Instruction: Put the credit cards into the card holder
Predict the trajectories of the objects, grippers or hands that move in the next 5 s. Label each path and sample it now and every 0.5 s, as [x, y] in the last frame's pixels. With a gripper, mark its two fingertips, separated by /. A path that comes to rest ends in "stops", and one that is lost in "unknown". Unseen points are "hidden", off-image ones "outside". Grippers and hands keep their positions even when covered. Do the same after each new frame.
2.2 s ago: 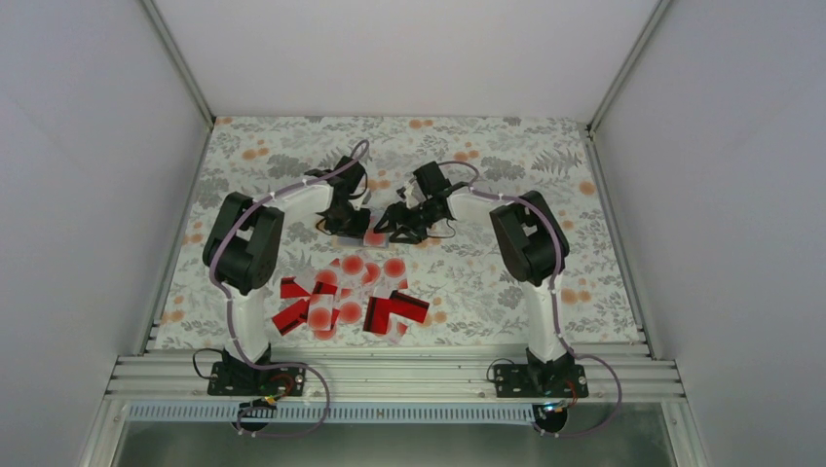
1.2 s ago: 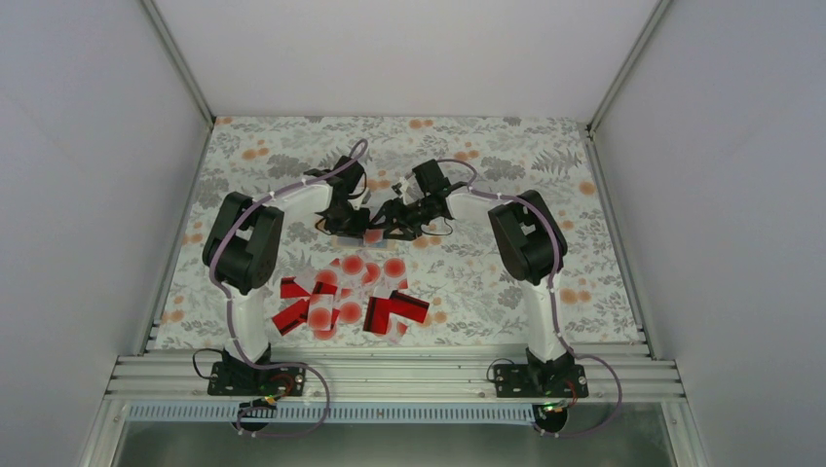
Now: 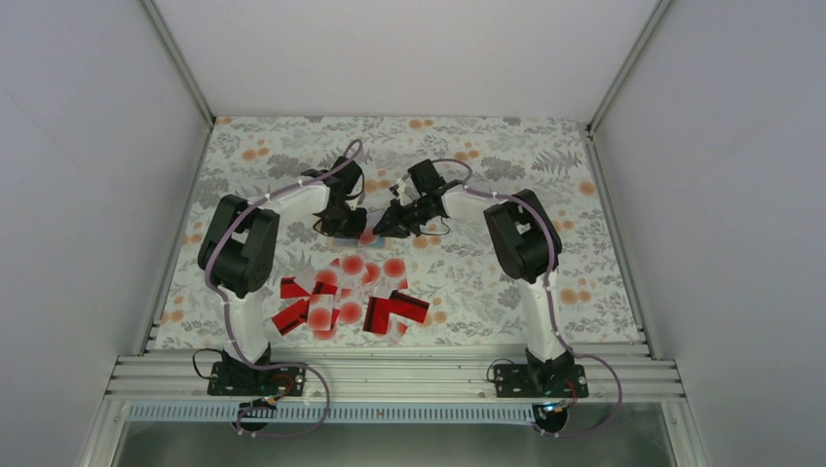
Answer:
red and white credit card: [368, 231] [368, 231] [365, 231] [362, 230] [358, 230] stops
robot's left gripper: [354, 236]/[358, 236] [333, 222]/[339, 222] [320, 236]/[330, 235] [329, 234]/[338, 232] [331, 236]/[339, 233] [325, 237]/[333, 234] [318, 227]/[326, 225] [328, 227]/[337, 225] [340, 223]/[348, 221] [348, 217]/[356, 215] [307, 226]/[316, 223]
robot's right gripper: [374, 232]/[377, 234] [373, 233]/[377, 235] [366, 228]/[373, 231] [356, 226]/[364, 229] [345, 223]/[357, 228] [342, 224]/[356, 230] [339, 225]/[352, 231] [343, 224]/[356, 230] [348, 221]/[361, 227] [352, 214]/[365, 220] [333, 221]/[345, 226]

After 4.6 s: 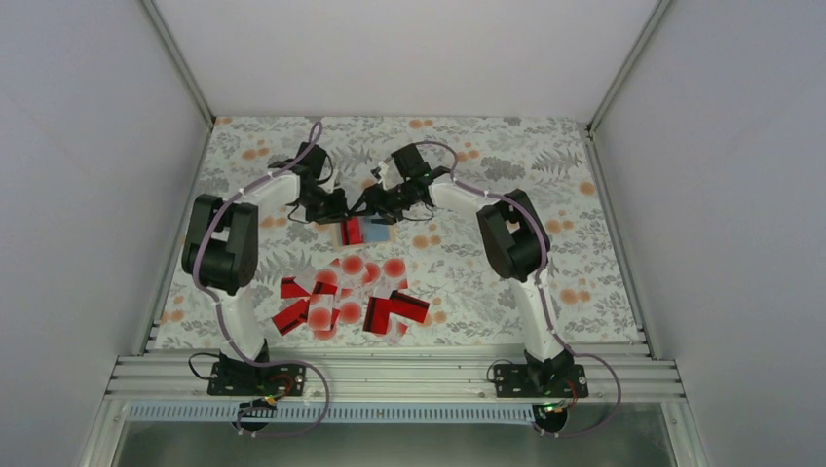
robot's left gripper: [342, 219]/[350, 217] [299, 226]/[308, 223] [303, 212]/[315, 209] [342, 245]/[360, 246] [357, 289]/[385, 297] [326, 286]/[362, 289] [331, 282]/[356, 276] [338, 281]/[359, 272] [345, 278]/[364, 269] stops
robot's right gripper: [350, 214]/[363, 220] [330, 225]/[342, 230] [345, 202]/[358, 206] [413, 263]/[431, 265] [413, 297]/[437, 299] [394, 273]/[419, 275] [365, 253]/[378, 255] [363, 261]/[369, 262] [363, 264]/[369, 265] [366, 268]/[369, 269] [367, 270]/[368, 270]

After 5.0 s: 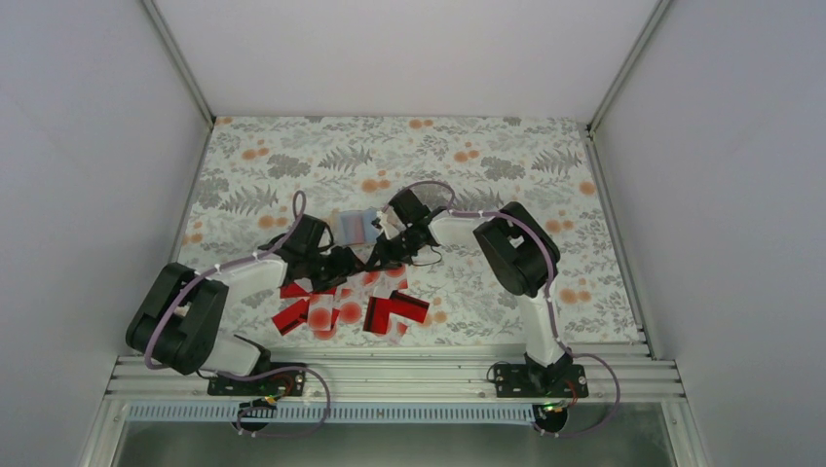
robot's left gripper: [346, 279]/[365, 268] [347, 276]/[365, 266] [350, 277]/[369, 269] [363, 261]/[382, 254] [372, 258]/[391, 252] [350, 262]/[367, 258] [340, 269]/[352, 266] [346, 264]/[353, 263] [349, 261]/[354, 261] stops

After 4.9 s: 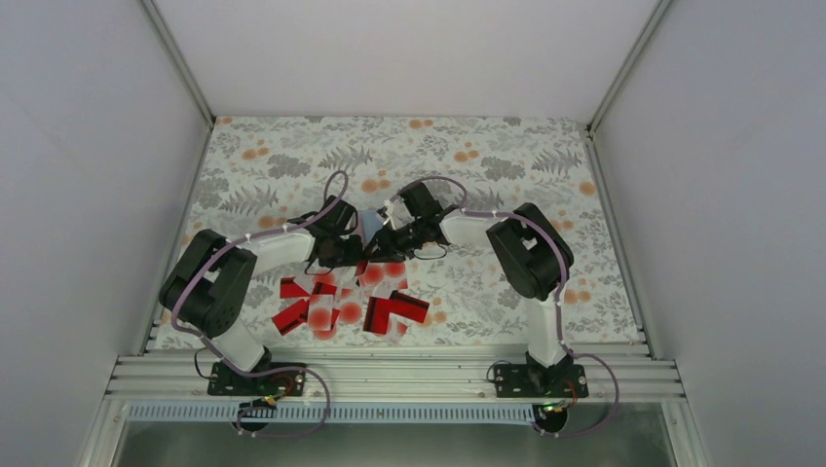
red and white credit card: [364, 261] [369, 261] [372, 259] [380, 248] [378, 210] [377, 190] [376, 178] [374, 173] [359, 210] [355, 226] [356, 235]
robot's left gripper: [354, 259]/[359, 258] [359, 258]/[364, 258] [357, 263]/[362, 262] [345, 255]/[360, 252] [350, 212]/[366, 205] [364, 197]/[370, 191] [369, 191]/[372, 187] [370, 185]/[370, 184] [355, 218]/[355, 218] [347, 233]/[348, 233] [351, 241]/[351, 241]
robot's right gripper: [363, 257]/[370, 259] [365, 259]/[373, 262] [368, 263]/[370, 263] [379, 255]/[380, 256] [374, 207]/[374, 208] [372, 185]/[373, 186] [372, 179]/[372, 180] [368, 166]/[374, 177] [393, 193]/[408, 206] [395, 209]/[414, 222] [395, 212]/[415, 225]

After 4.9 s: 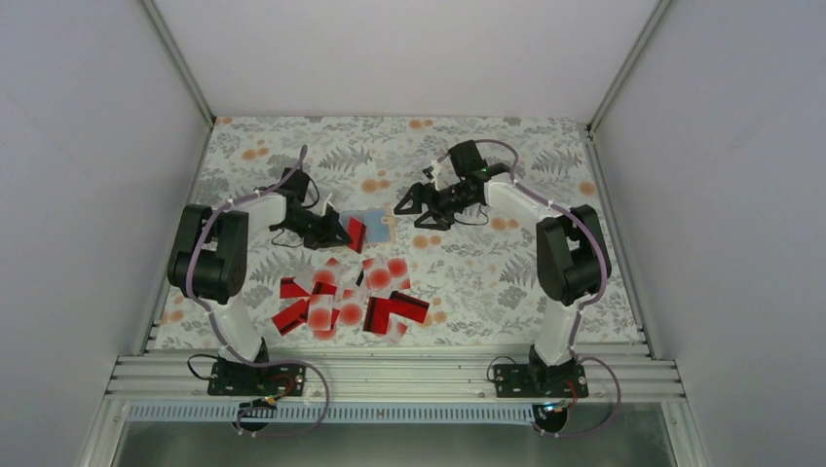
red and white credit card: [356, 235] [357, 232] [359, 227] [360, 224] [364, 223] [369, 224] stops
robot's left gripper: [350, 241]/[351, 241] [352, 239]/[352, 239] [355, 233]/[355, 233] [356, 227]/[357, 227] [363, 229]/[363, 229] [366, 232]/[366, 231] [369, 232]/[369, 232] [370, 232]/[371, 232] [373, 235]/[375, 234] [375, 240]/[381, 237] [372, 239]/[393, 233]
robot's right gripper: [395, 212]/[415, 225] [395, 212]/[415, 225] [396, 216]/[416, 229] [397, 220]/[416, 232] [398, 223]/[417, 234] [400, 230]/[419, 242] [402, 222]/[413, 228] [398, 229]/[406, 233] [397, 231]/[403, 234] stops

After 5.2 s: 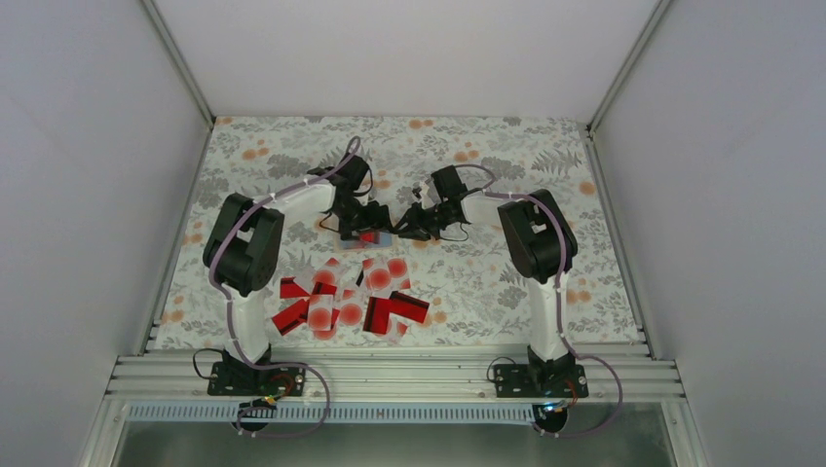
robot's left gripper: [365, 238]/[393, 231] [354, 236]/[384, 231] [358, 227]/[384, 225] [360, 229]/[386, 228] [367, 231]/[392, 230] [370, 230]/[395, 228] [370, 225]/[395, 224] [365, 229]/[392, 228] [365, 232]/[393, 231] [367, 232]/[395, 230] [350, 213]/[381, 209]

